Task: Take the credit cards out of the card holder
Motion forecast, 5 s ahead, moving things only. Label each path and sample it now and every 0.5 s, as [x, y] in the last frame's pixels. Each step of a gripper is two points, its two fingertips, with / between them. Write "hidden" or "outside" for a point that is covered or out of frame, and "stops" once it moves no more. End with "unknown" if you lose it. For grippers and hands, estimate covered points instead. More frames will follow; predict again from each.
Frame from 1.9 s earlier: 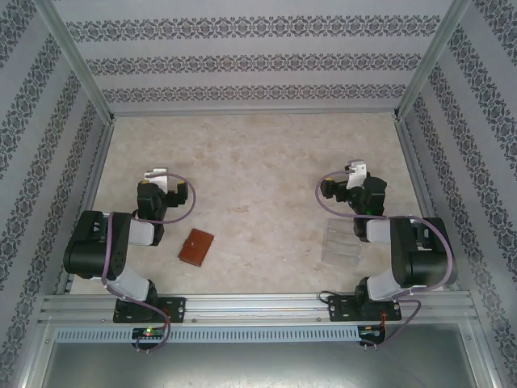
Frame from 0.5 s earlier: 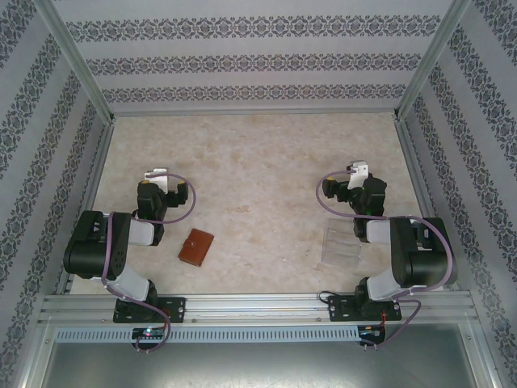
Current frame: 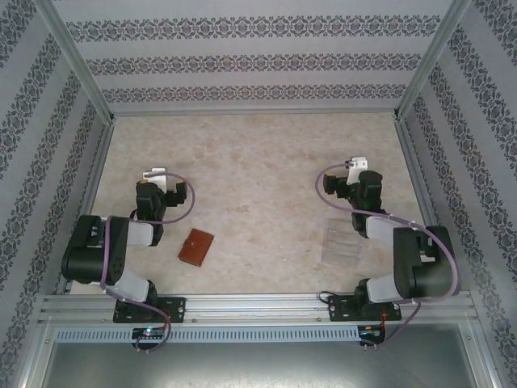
clear acrylic card stand: [343, 242] [343, 242] [343, 242] [343, 242] [342, 242] [330, 235] [293, 204] [271, 189] [259, 181] stops
robot's left gripper: [152, 180]/[179, 181] [148, 158]/[177, 153] [156, 178]/[185, 172] [152, 190]/[182, 187] [150, 190]/[180, 188] [150, 190]/[180, 188] [153, 191]/[183, 190] [155, 193]/[184, 191] [155, 194]/[185, 192] [158, 195]/[187, 194] [171, 219]/[200, 218]
robot's right gripper: [330, 174]/[357, 172] [331, 176]/[355, 179] [329, 212]/[343, 216] [326, 222]/[333, 223] [325, 226]/[328, 227] [319, 221]/[319, 221] [274, 187]/[274, 187] [245, 169]/[245, 169] [243, 169]/[244, 169] [241, 167]/[247, 167] [237, 157]/[245, 157]

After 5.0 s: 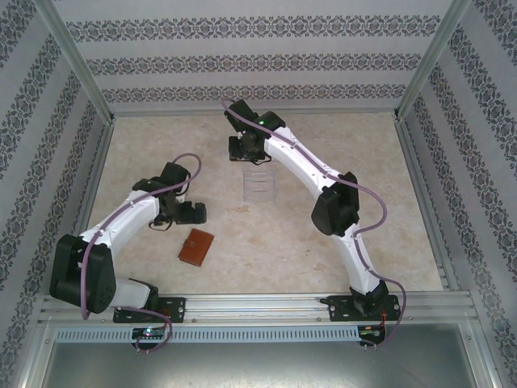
brown leather card holder: [196, 247] [196, 247] [200, 248] [209, 245] [226, 236] [238, 228] [242, 226] stops
robot's left gripper: [171, 220]/[200, 219] [181, 245]/[210, 243] [191, 251]/[219, 252] [192, 252]/[216, 253] [214, 239]/[236, 240] [231, 229]/[252, 231] [231, 227]/[254, 229] [230, 222]/[253, 223] [228, 224]/[244, 222] [231, 223]/[242, 221] [234, 226]/[244, 224]
robot's right gripper: [237, 157]/[245, 157] [242, 165]/[253, 166] [244, 171]/[255, 171] [250, 174]/[261, 174] [280, 175]/[292, 177] [288, 186]/[300, 188] [287, 189]/[298, 191] [276, 198]/[285, 200] [262, 208]/[269, 212] [255, 215]/[262, 219] [250, 215]/[256, 219]

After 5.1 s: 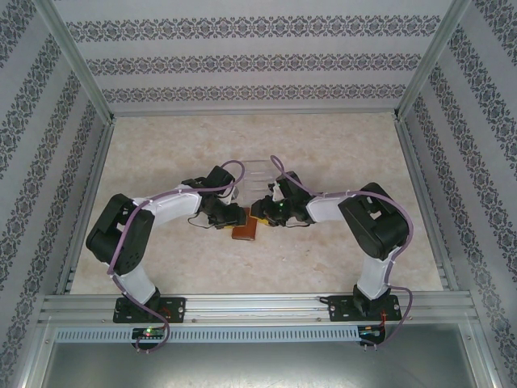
brown leather card holder: [245, 224] [242, 226] [241, 226] [241, 226] [241, 226] [242, 227] [251, 229] [261, 230] stops
robot's left gripper: [234, 226]/[244, 224] [231, 219]/[242, 218] [236, 223]/[244, 222] [236, 224]/[244, 224] [236, 224]/[241, 225] [235, 223]/[237, 223] [234, 222]/[237, 222] [238, 229]/[241, 229] [234, 231]/[237, 230] [229, 237]/[231, 236] [229, 237]/[231, 236]
robot's right gripper: [250, 215]/[256, 219] [249, 219]/[252, 220] [250, 219]/[251, 220] [250, 219]/[251, 220] [250, 219]/[251, 220] [251, 220]/[252, 221] [259, 220]/[261, 221] [268, 223]/[275, 225] [262, 220]/[280, 221] [251, 222]/[277, 222] [248, 228]/[274, 226]

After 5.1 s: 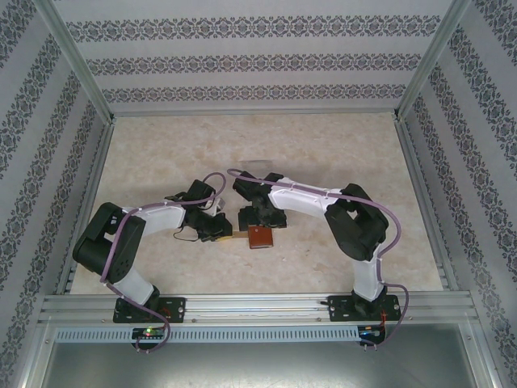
robot's left gripper: [230, 236]/[232, 235] [230, 236]/[232, 235] [229, 236]/[232, 235] [229, 235]/[231, 235] [230, 231]/[232, 230] [233, 230]/[242, 227] [238, 235]/[242, 233] [240, 234]/[241, 234] [240, 234]/[241, 234] [240, 234]/[240, 234] [235, 230]/[239, 228]
robot's right gripper: [248, 228]/[274, 227] [250, 230]/[276, 228] [253, 230]/[278, 228] [256, 227]/[281, 225] [268, 222]/[287, 220] [258, 227]/[280, 225] [256, 228]/[278, 226] [252, 230]/[277, 228] [255, 228]/[278, 226] [265, 224]/[281, 222] [280, 225]/[282, 225]

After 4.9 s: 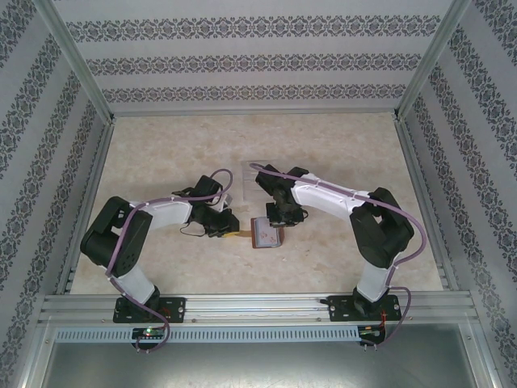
brown leather card holder: [267, 232] [261, 229] [254, 226] [254, 226] [258, 226] stops
robot's left gripper: [236, 233]/[239, 232] [236, 212]/[244, 209] [239, 222]/[247, 221] [237, 228]/[245, 227] stops
robot's right gripper: [280, 226]/[283, 225] [274, 220]/[275, 220] [265, 220]/[266, 220] [264, 219]/[267, 220] [272, 221]/[293, 221] [277, 226]/[302, 221] [277, 222]/[297, 218] [271, 212]/[281, 212] [268, 223]/[274, 225] [265, 219]/[272, 223] [263, 220]/[269, 223]

